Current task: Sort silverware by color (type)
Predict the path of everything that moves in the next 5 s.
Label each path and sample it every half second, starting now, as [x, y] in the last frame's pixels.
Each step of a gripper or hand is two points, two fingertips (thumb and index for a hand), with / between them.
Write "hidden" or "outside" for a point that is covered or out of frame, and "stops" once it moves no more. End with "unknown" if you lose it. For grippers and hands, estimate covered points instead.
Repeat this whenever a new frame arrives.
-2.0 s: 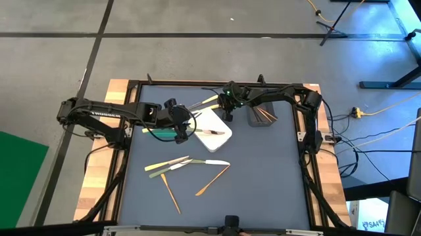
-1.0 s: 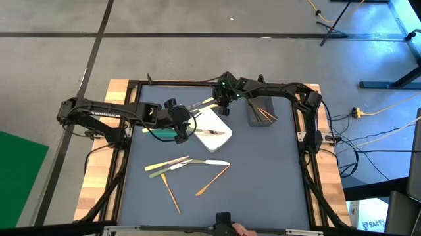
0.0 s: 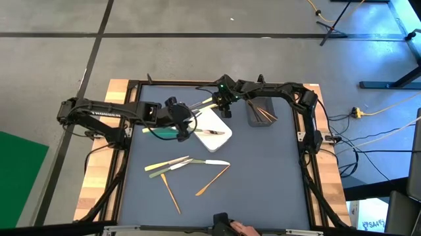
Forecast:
yellow-handled table knife: [202, 110] [202, 110] [202, 110] [202, 110] [201, 109] [201, 108] [201, 108] [206, 108] [211, 109] [216, 110] [219, 111]
human hand: [236, 229]/[231, 222] [238, 228]/[233, 221] [245, 226]/[239, 218] [241, 225]/[234, 217] [240, 224]/[233, 216] [240, 224]/[233, 216] [242, 225]/[235, 217] [248, 227]/[242, 220] [252, 228]/[248, 222] [255, 229]/[251, 222] [256, 229]/[253, 222]
robot's left gripper: [190, 115]/[192, 121] [196, 100]/[199, 106] stops
robot's right gripper: [215, 108]/[214, 102] [215, 108]/[214, 102] [217, 105]/[217, 100] [216, 106]/[215, 101] [216, 108]/[215, 103] [215, 105]/[215, 102] [216, 105]/[216, 102] [223, 105]/[223, 104] [238, 108]/[238, 106] [239, 108]/[239, 106] [237, 109]/[237, 104]

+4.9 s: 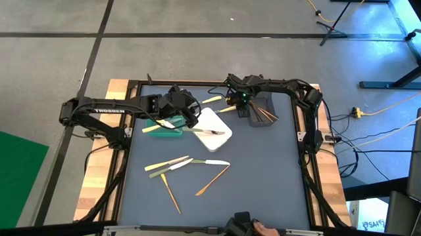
yellow-handled table knife: [219, 111] [219, 111] [219, 111] [217, 107] [212, 95] [200, 90] [187, 104] [175, 121] [167, 123] stops
human hand: [257, 229]/[254, 222] [254, 229]/[250, 223] [253, 230]/[249, 224] [254, 229]/[250, 223] [249, 225]/[242, 215] [232, 230]/[225, 221] outside outside outside outside outside
robot's left gripper: [196, 100]/[199, 105] [196, 100]/[199, 105] [196, 100]/[199, 105] [196, 100]/[199, 105] [195, 97]/[198, 102] [181, 87]/[185, 90] [166, 91]/[170, 94] [172, 104]/[175, 106] [172, 110]/[175, 113] [176, 110]/[179, 113] [176, 111]/[179, 113]
robot's right gripper: [238, 109]/[238, 104] [233, 111]/[232, 106] [231, 112]/[231, 108] [231, 107]/[231, 106] [229, 91]/[229, 90] [217, 80]/[217, 79] [200, 94]/[200, 93] [184, 106]/[183, 105] [179, 105]/[178, 104] stops

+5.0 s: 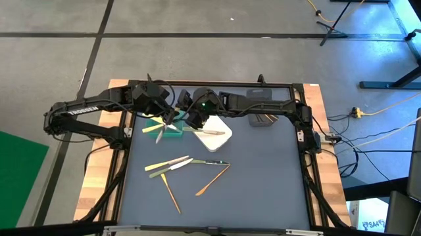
yellow-handled table knife: [167, 123] [168, 123] [168, 122] [168, 122] [166, 119] [165, 114] [165, 109] [165, 105] [167, 108] [171, 111] [172, 114]
robot's left gripper: [176, 111]/[179, 113] [176, 113]/[179, 115] [177, 114]/[178, 114] [177, 114]/[178, 114] [173, 114]/[174, 115] [166, 107]/[167, 107] [167, 103]/[169, 103] [165, 100]/[166, 100] [165, 103]/[167, 103] [170, 107]/[171, 107] [172, 110]/[174, 111]
robot's right gripper: [179, 107]/[178, 106] [179, 107]/[178, 106] [179, 107]/[178, 106] [180, 107]/[176, 104] [187, 99]/[182, 94] [201, 94]/[198, 87] [201, 94]/[201, 86] [194, 98]/[194, 90] [190, 97]/[190, 89] stops

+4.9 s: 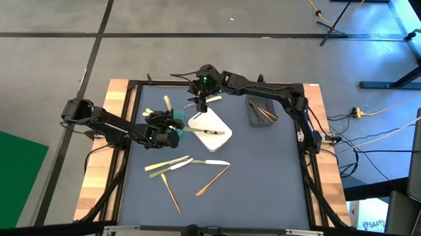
robot's right gripper: [188, 99]/[188, 92] [188, 99]/[188, 92] [188, 99]/[188, 92] [186, 97]/[186, 90] [178, 98]/[177, 91] [177, 101]/[176, 94] stops

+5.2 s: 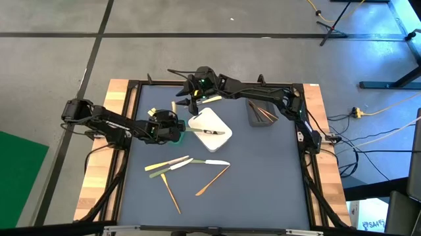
yellow-handled table knife: [175, 119] [174, 119] [166, 125] stops
robot's left gripper: [174, 115]/[177, 116] [172, 114]/[177, 114] [169, 107]/[173, 107] stops
robot's right gripper: [176, 102]/[176, 95] [179, 99]/[179, 93] [191, 86]/[192, 80] [208, 79]/[209, 73] [214, 84]/[215, 78] [217, 93]/[216, 87] [217, 98]/[216, 93] [217, 99]/[216, 93] stops

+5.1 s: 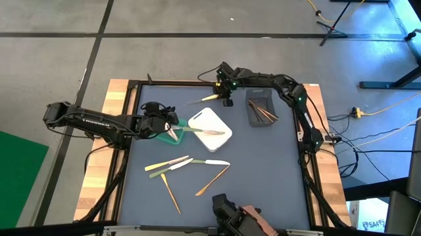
yellow-handled table knife: [203, 100] [198, 88] [191, 104] [184, 127] [176, 140] [169, 146] [169, 145] [169, 144] [168, 137] [168, 125] [168, 114]
human hand: [247, 216]/[239, 207] [241, 212]/[230, 202] outside outside outside outside outside outside outside outside outside
robot's left gripper: [171, 107]/[175, 107] [171, 107]/[175, 107] [168, 104]/[171, 104] [168, 109]/[169, 111] [170, 122]/[171, 124] [174, 132]/[175, 134] [176, 132]/[177, 134] [176, 133]/[177, 134] [176, 132]/[177, 133] [176, 124]/[176, 125] [168, 105]/[169, 105]
robot's right gripper: [217, 97]/[217, 95] [214, 85]/[213, 83] [205, 87]/[204, 85] [194, 109]/[192, 108] [185, 126]/[182, 125] [179, 129]/[177, 128] [178, 128]/[175, 127] [178, 128]/[175, 128] [179, 127]/[174, 125] [191, 117]/[185, 113] [215, 111]/[211, 104]

